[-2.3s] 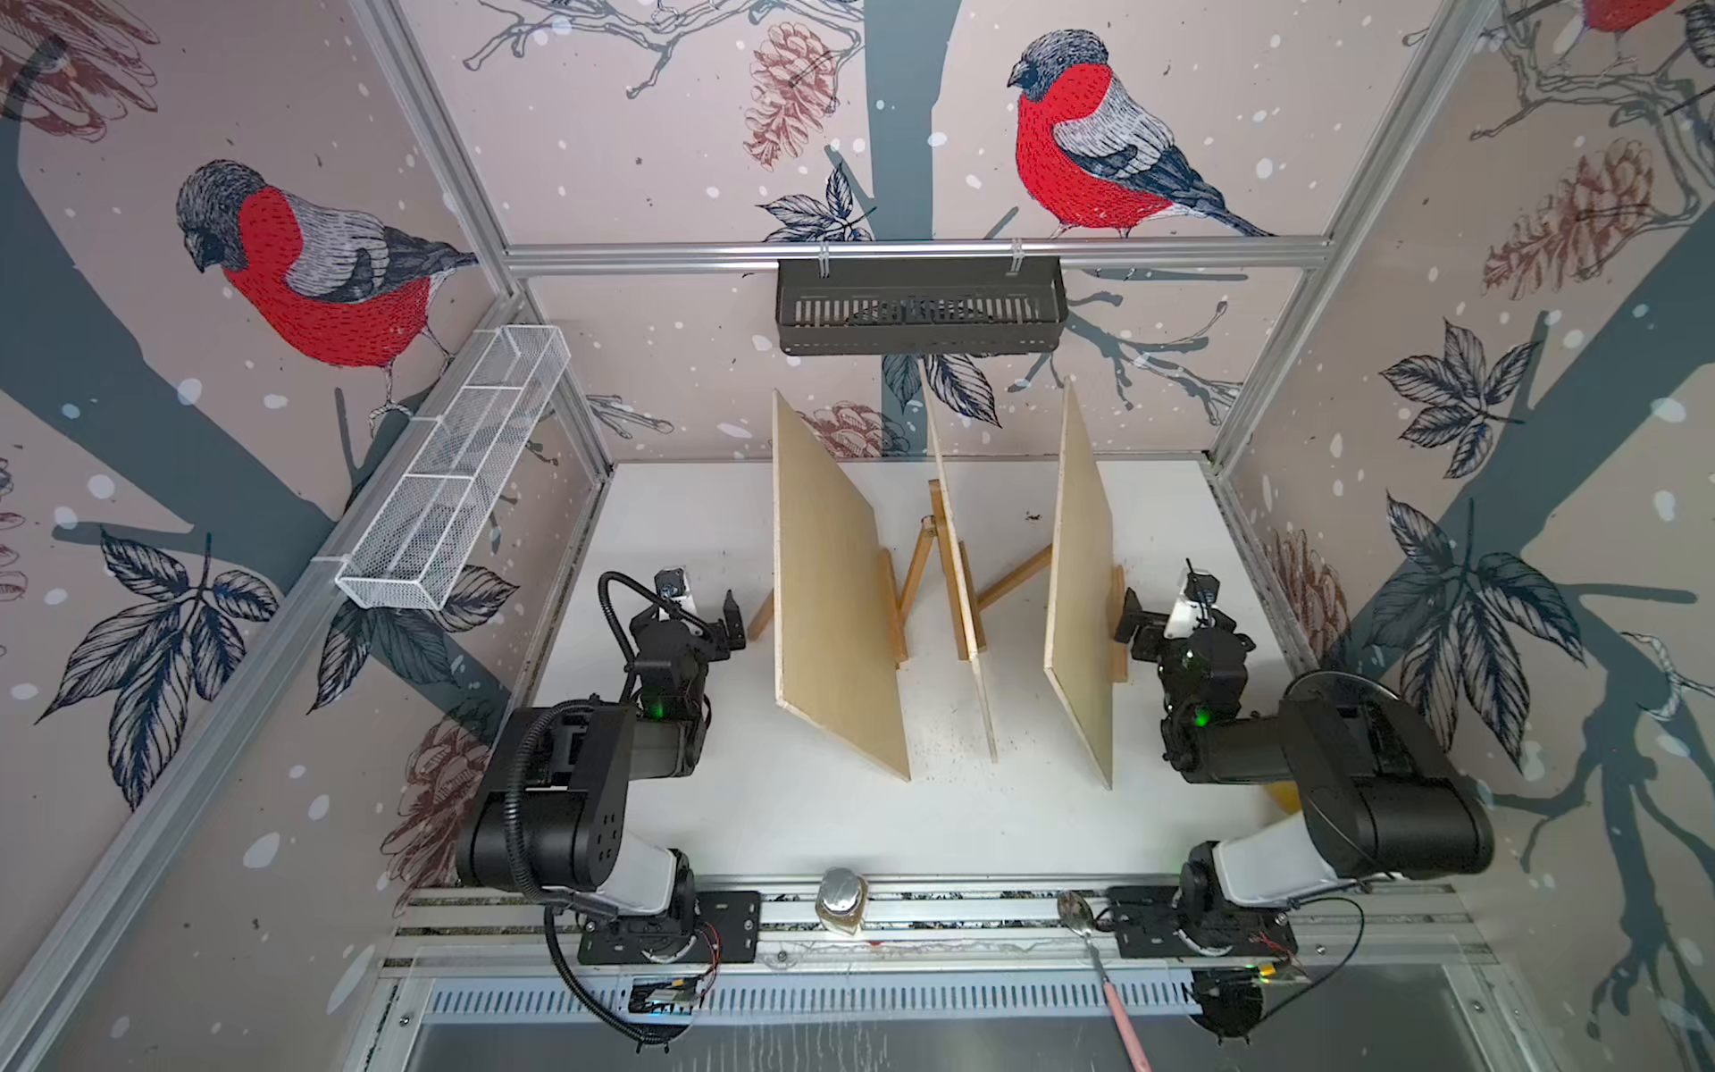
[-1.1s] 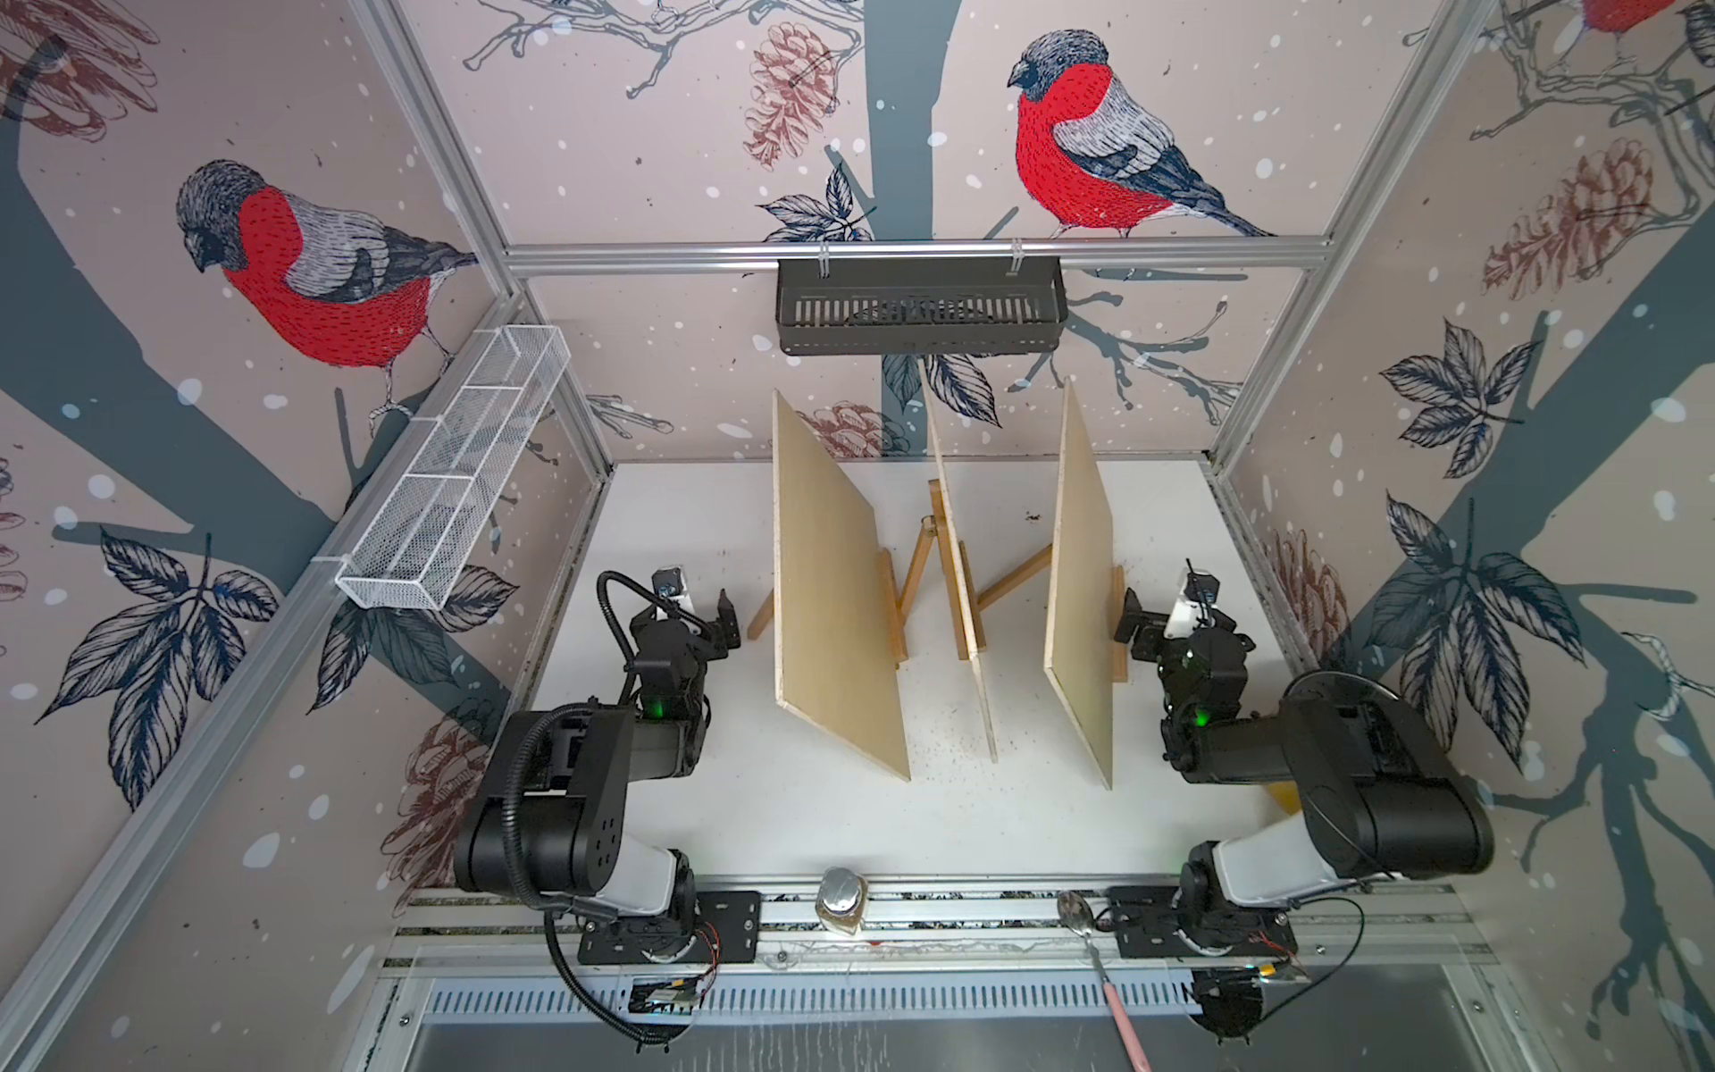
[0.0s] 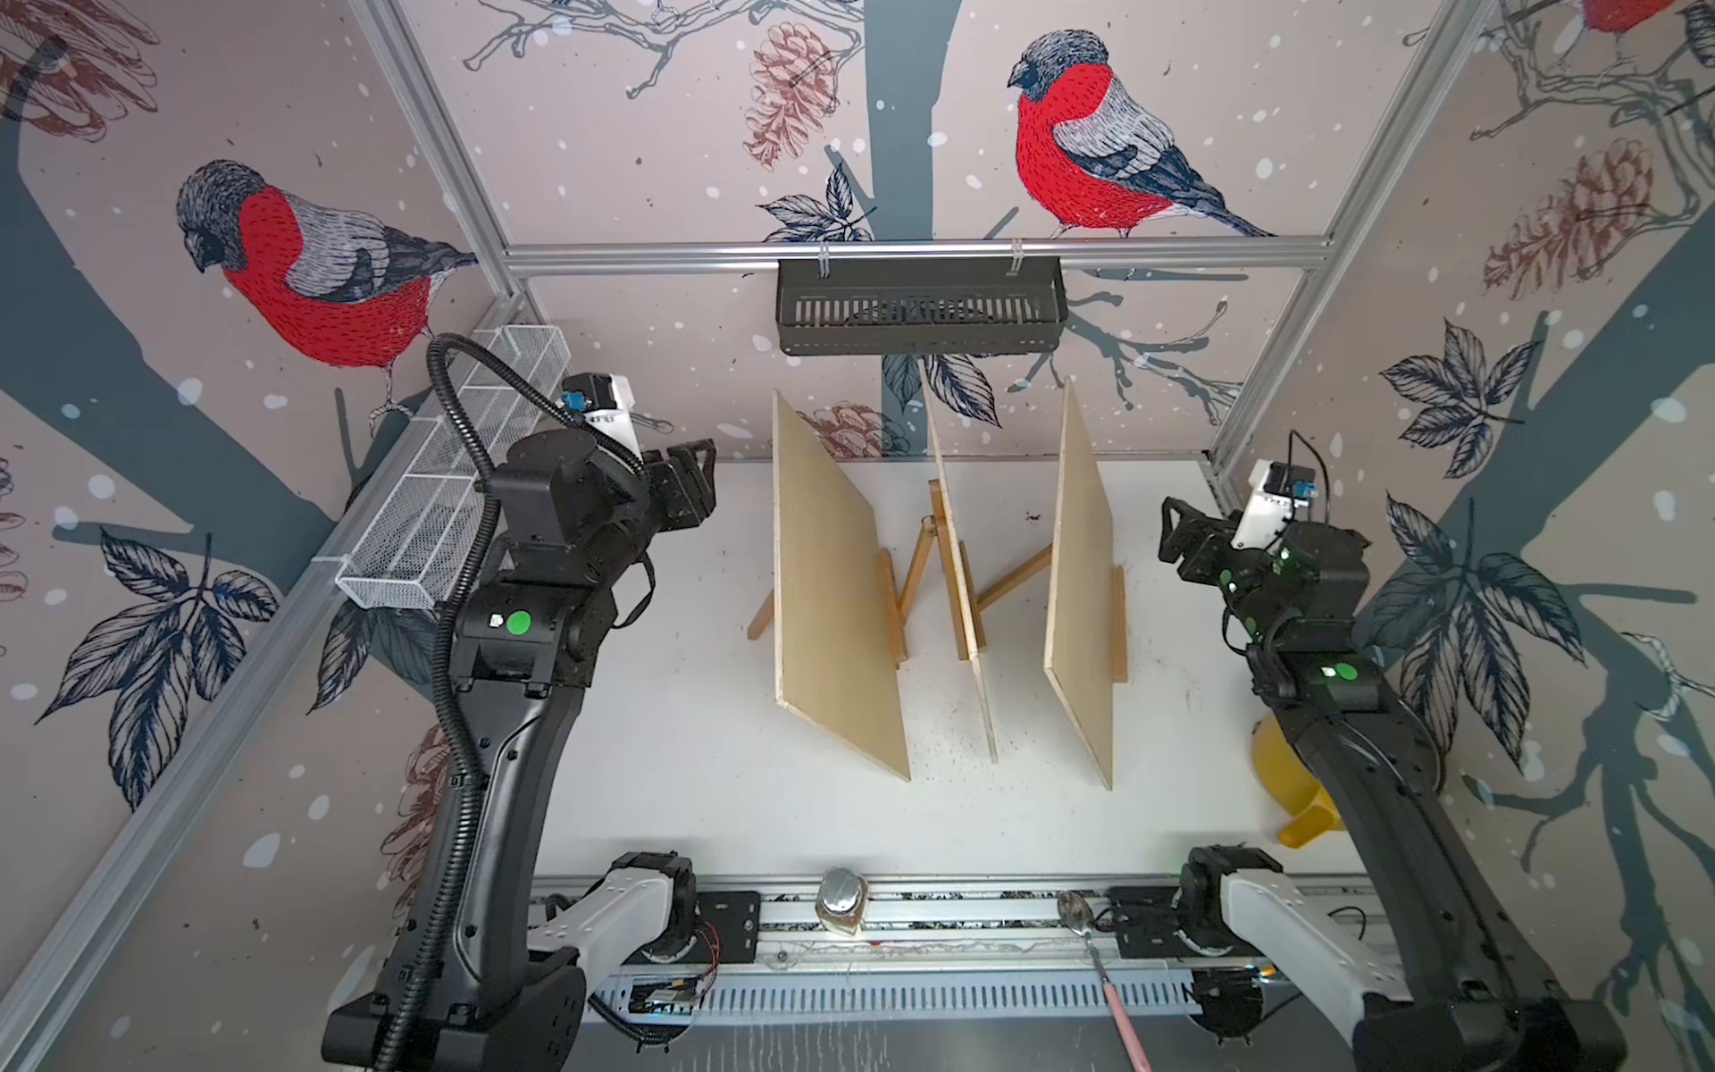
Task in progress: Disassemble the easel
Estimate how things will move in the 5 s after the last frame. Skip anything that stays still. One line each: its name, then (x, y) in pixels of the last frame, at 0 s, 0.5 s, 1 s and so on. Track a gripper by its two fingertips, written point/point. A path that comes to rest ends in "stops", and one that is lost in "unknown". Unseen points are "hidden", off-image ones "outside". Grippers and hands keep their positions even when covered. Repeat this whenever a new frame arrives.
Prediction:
light plywood board: (836, 590) (836, 590) (836, 590) (835, 590) (824, 588) (807, 584) (766, 560) (716, 559) (692, 575) stops
robot's left gripper: (664, 454)/(712, 445) (752, 500)/(793, 495) (760, 507)/(790, 502) (777, 514)/(799, 510) (801, 511)/(808, 510) (789, 517)/(796, 517) (744, 492)/(751, 492) (654, 509)/(663, 508) (662, 534)/(670, 533) (665, 527)/(673, 527) (701, 512)/(708, 512)
robot's right gripper: (1167, 502)/(1229, 514) (1112, 520)/(1170, 524) (1106, 524)/(1166, 528) (1099, 533)/(1158, 536) (1094, 537)/(1152, 540) (1094, 540)/(1151, 542) (1090, 537)/(1146, 538) (1085, 526)/(1142, 523) (1074, 537)/(1131, 532) (1071, 552)/(1128, 548) (1066, 562)/(1124, 558)

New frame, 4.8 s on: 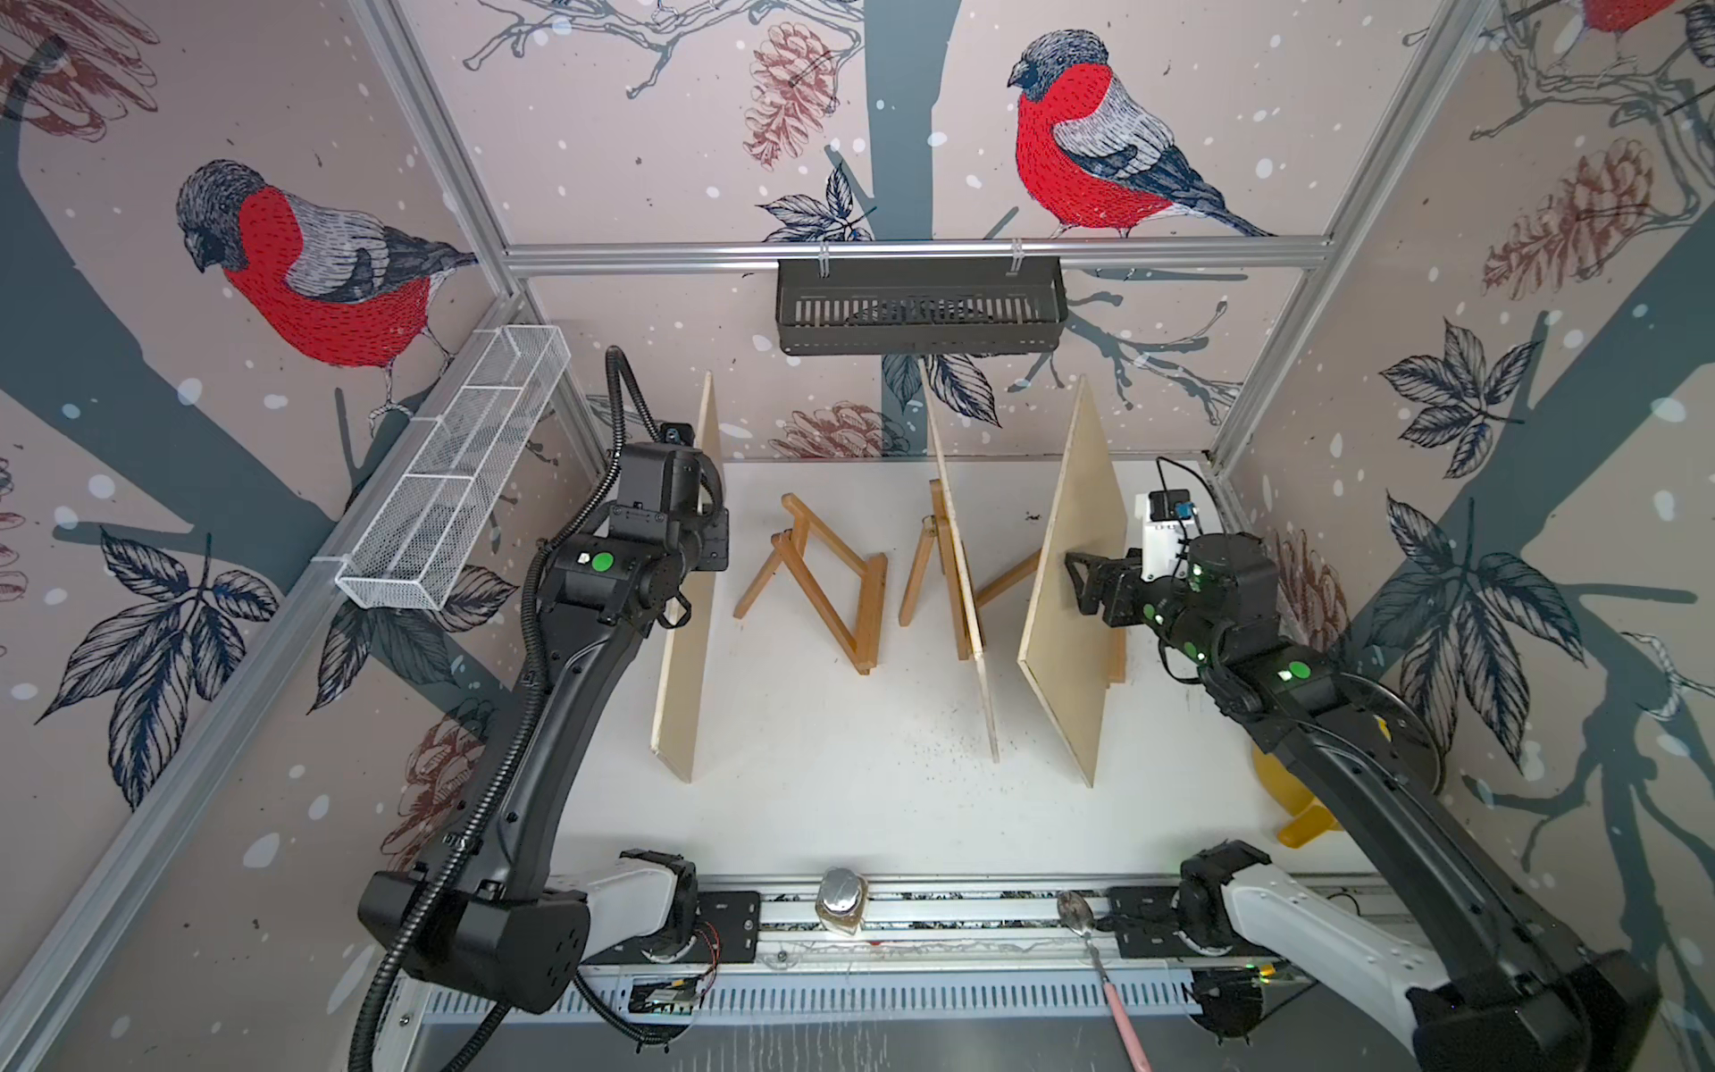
light plywood board: (689, 579) (703, 583) (733, 587) (774, 592) (780, 603) (769, 616) (777, 615) (782, 617) (782, 626) stops
small wooden easel: (823, 582) (826, 582) (844, 582) (871, 582) (839, 582) (833, 595) (830, 595) (827, 597) stops
robot's left gripper: (688, 521)/(695, 521) (706, 507)/(713, 507) (725, 502)/(732, 502) (756, 502)/(762, 500) (741, 518)/(745, 516) (702, 557)/(706, 554) (702, 572)/(707, 568) (669, 602)/(686, 592) (667, 595)/(677, 590) (660, 571)/(661, 570) (687, 543)/(688, 542)
robot's right gripper: (1068, 559)/(1125, 554) (1080, 559)/(1140, 556) (1131, 553)/(1194, 557) (1117, 563)/(1176, 567) (1112, 567)/(1169, 570) (1104, 569)/(1161, 571) stops

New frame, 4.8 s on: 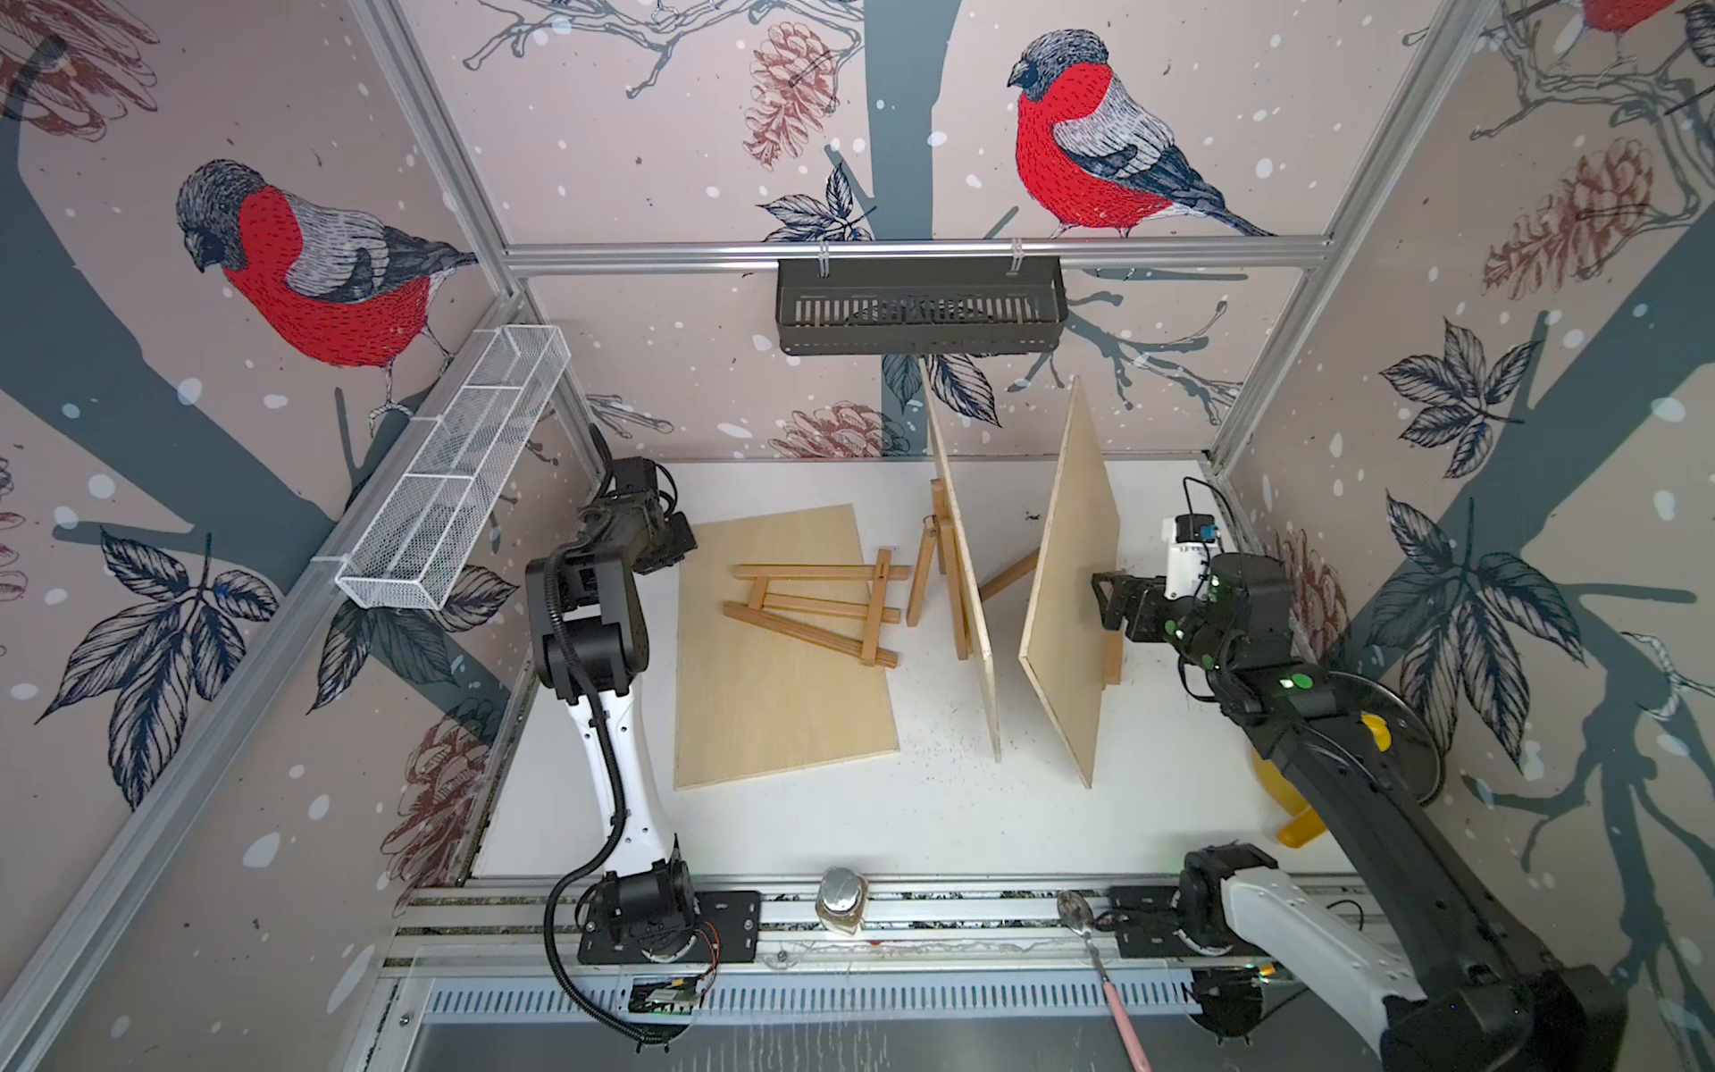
small wooden easel: (820, 608) (823, 607) (826, 606) (828, 606) (828, 606) (828, 606) (828, 601) (826, 581) (813, 560) (779, 544) (764, 563)
robot's left gripper: (677, 554)/(679, 553) (699, 537)/(701, 536) (704, 533)/(706, 532) (720, 532)/(729, 528) (743, 561)/(757, 557) (753, 570)/(773, 567) (762, 582)/(780, 579) (760, 578)/(771, 577) (732, 540)/(745, 541) (668, 512)/(685, 513) (626, 537)/(645, 539)
robot's right gripper: (1095, 578)/(1153, 581) (1099, 578)/(1157, 581) (1098, 580)/(1157, 584) (1100, 575)/(1159, 578) (1090, 577)/(1149, 579) (1092, 577)/(1152, 579) (1089, 578)/(1150, 580) (1089, 579)/(1149, 581) (1097, 570)/(1158, 572) (1128, 538)/(1190, 523) (928, 573)/(975, 498)

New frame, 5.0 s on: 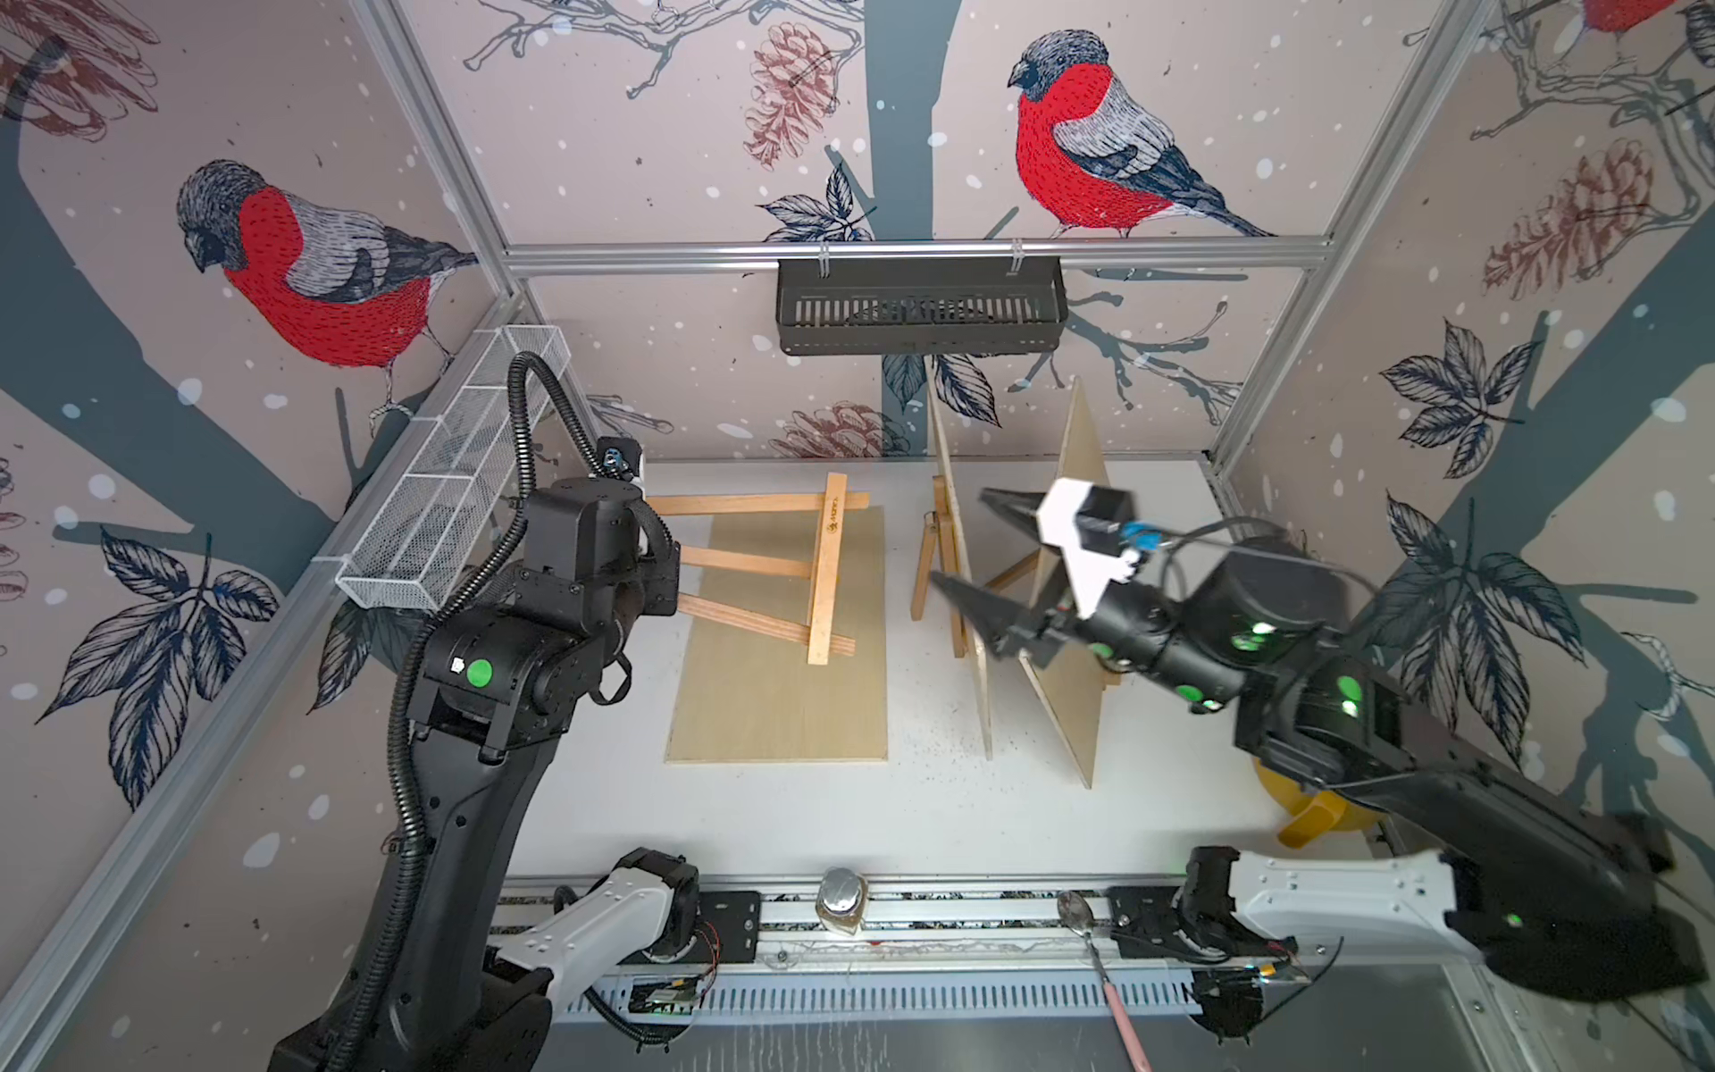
small wooden easel: (764, 563) (780, 590) (782, 603) (785, 610) (788, 614) (785, 614) (782, 614) (781, 548) (780, 482) (928, 433) (1175, 396)
robot's left gripper: (626, 537)/(645, 539) (646, 555)/(664, 557) (656, 559)/(674, 562) (662, 560)/(679, 563) (668, 564)/(686, 567) (664, 562)/(682, 565) (662, 564)/(679, 567) (641, 541)/(684, 546) (556, 526)/(609, 525) (630, 540)/(679, 537) (695, 538)/(738, 534)
robot's right gripper: (928, 573)/(976, 498) (762, 609)/(797, 533) (777, 548)/(802, 475) (791, 575)/(801, 508) (788, 560)/(793, 521) (787, 557)/(789, 531) (786, 550)/(787, 534) (782, 541)/(786, 524) (805, 473)/(815, 458) (1086, 338)/(1107, 328) (1292, 401)/(1315, 400)

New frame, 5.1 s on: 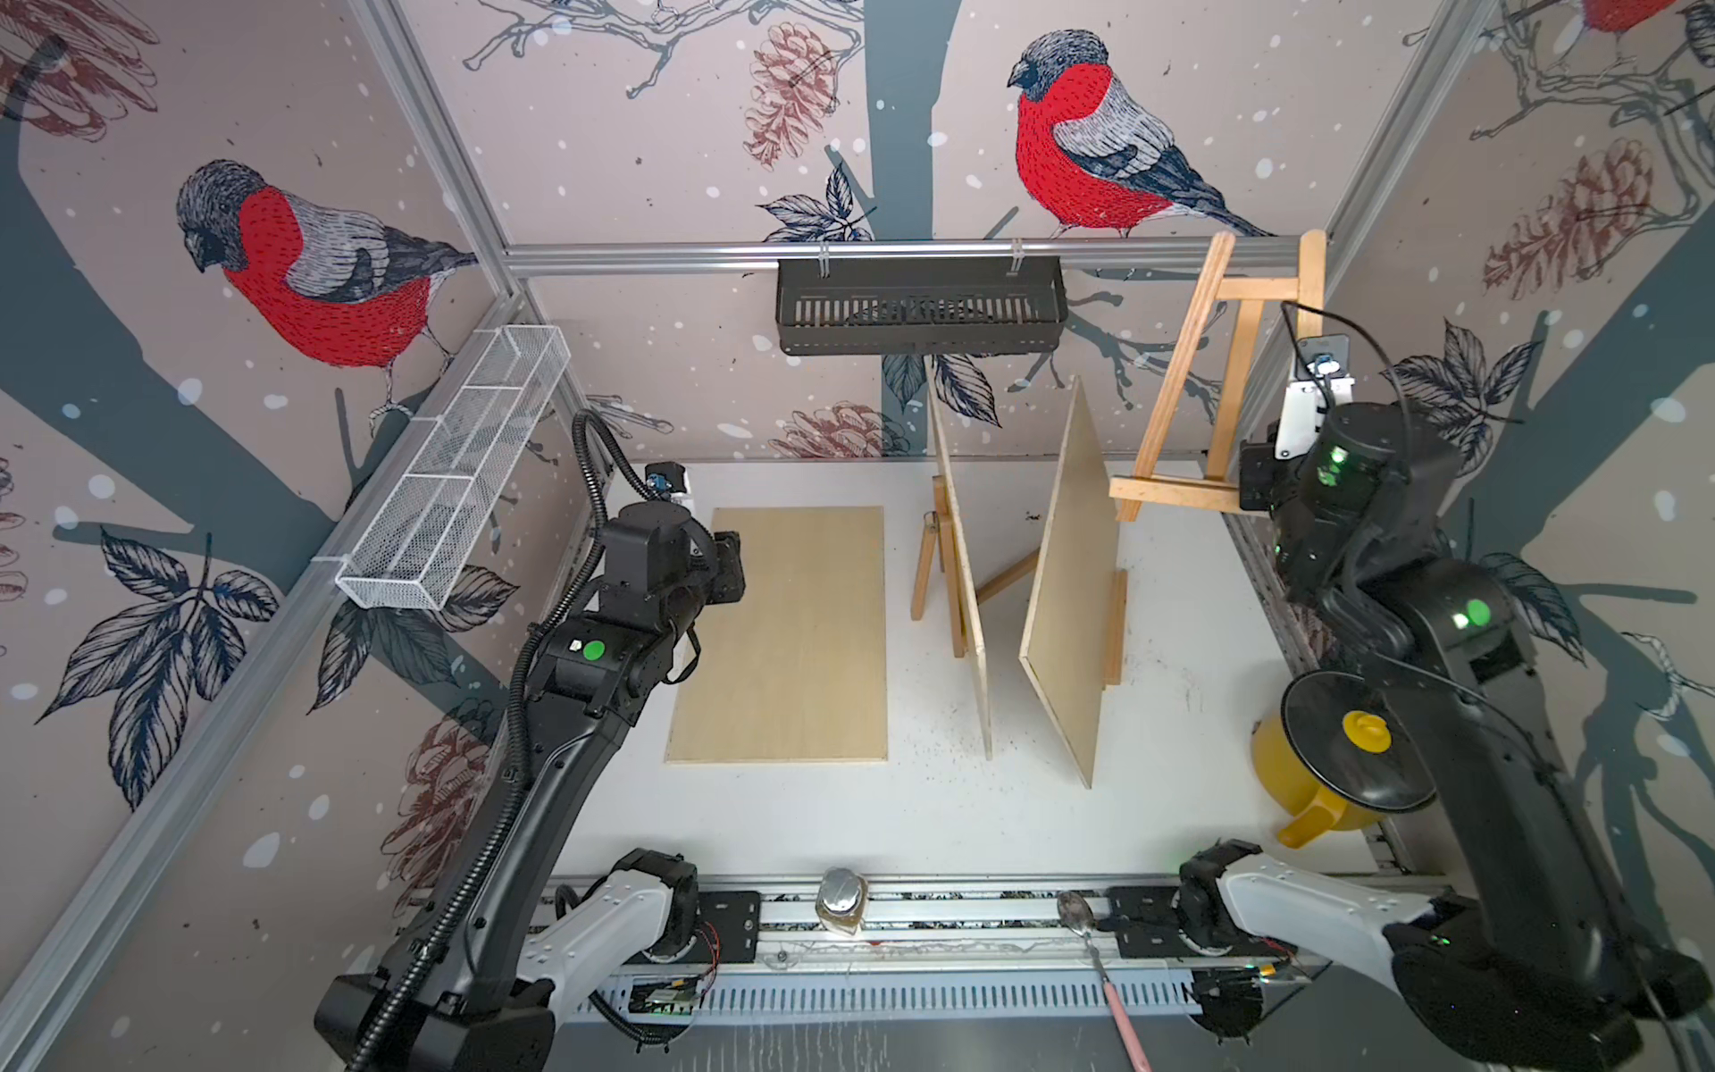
small wooden easel: (1225, 389) (1233, 456) (1220, 494) (1200, 522) (1185, 532) stops
robot's left gripper: (694, 541)/(736, 537) (706, 537)/(745, 534) (723, 535)/(760, 533) (730, 542)/(766, 540) (731, 545)/(767, 543) (730, 548)/(765, 545) (742, 545)/(773, 543) (735, 519)/(767, 517) (755, 491)/(787, 488) (817, 514)/(844, 513) (848, 425)/(880, 422)
robot's right gripper: (1294, 416)/(1317, 415) (1286, 469)/(1303, 467) (1274, 498)/(1289, 495) (1248, 522)/(1260, 518) (1224, 528)/(1235, 524) (1212, 532)/(1223, 528) (1207, 514)/(1231, 507) (1185, 414)/(1216, 411) (1175, 476)/(1207, 480) (1180, 523)/(1219, 529) (1130, 527)/(1167, 530)

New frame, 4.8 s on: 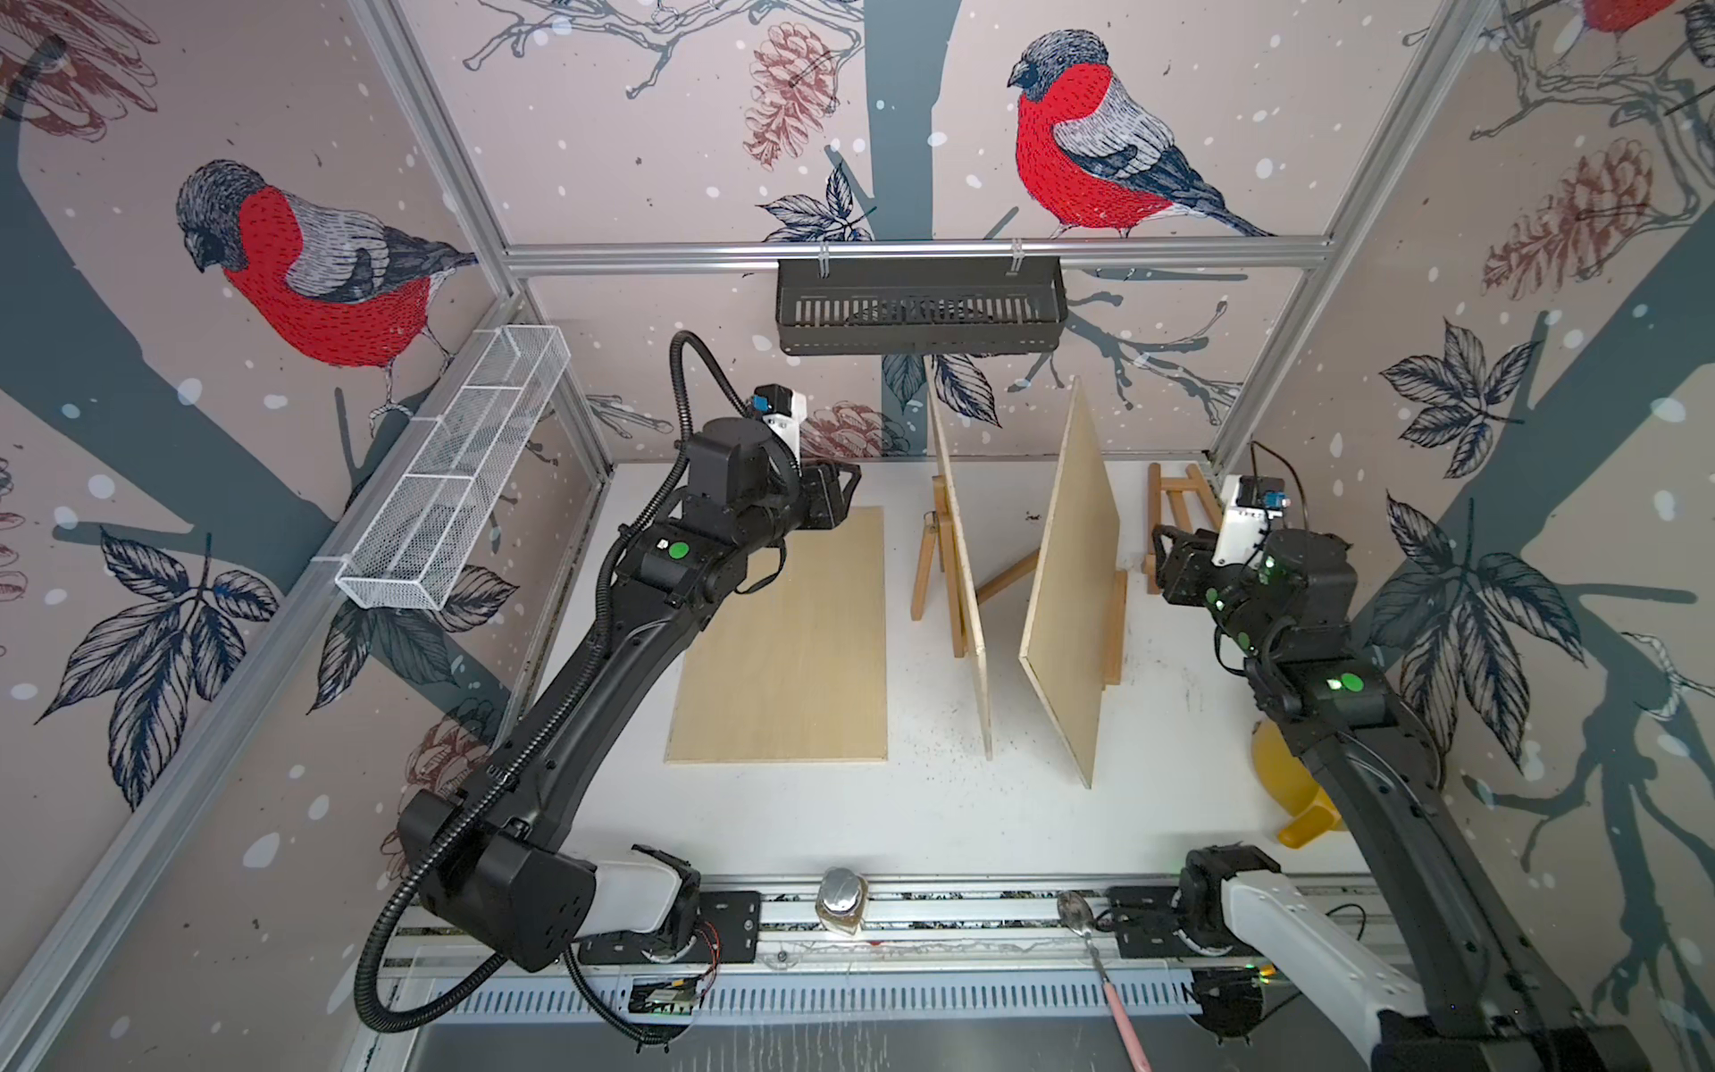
light plywood board: (962, 571) (962, 571) (962, 571) (956, 571) (945, 571) (932, 572) (932, 572) (935, 545) (896, 524) (821, 534) (762, 557)
robot's left gripper: (830, 472)/(860, 470) (896, 422)/(930, 420) (920, 440)/(955, 438) (934, 472)/(965, 470) (933, 477)/(959, 476) (924, 489)/(929, 489) (930, 493)/(937, 493) (940, 481)/(947, 482) (890, 459)/(898, 460) (767, 473)/(776, 474) (731, 503)/(740, 503)
robot's right gripper: (1156, 529)/(1194, 533) (1122, 524)/(1161, 525) (1120, 537)/(1162, 536) (1112, 548)/(1152, 545) stops

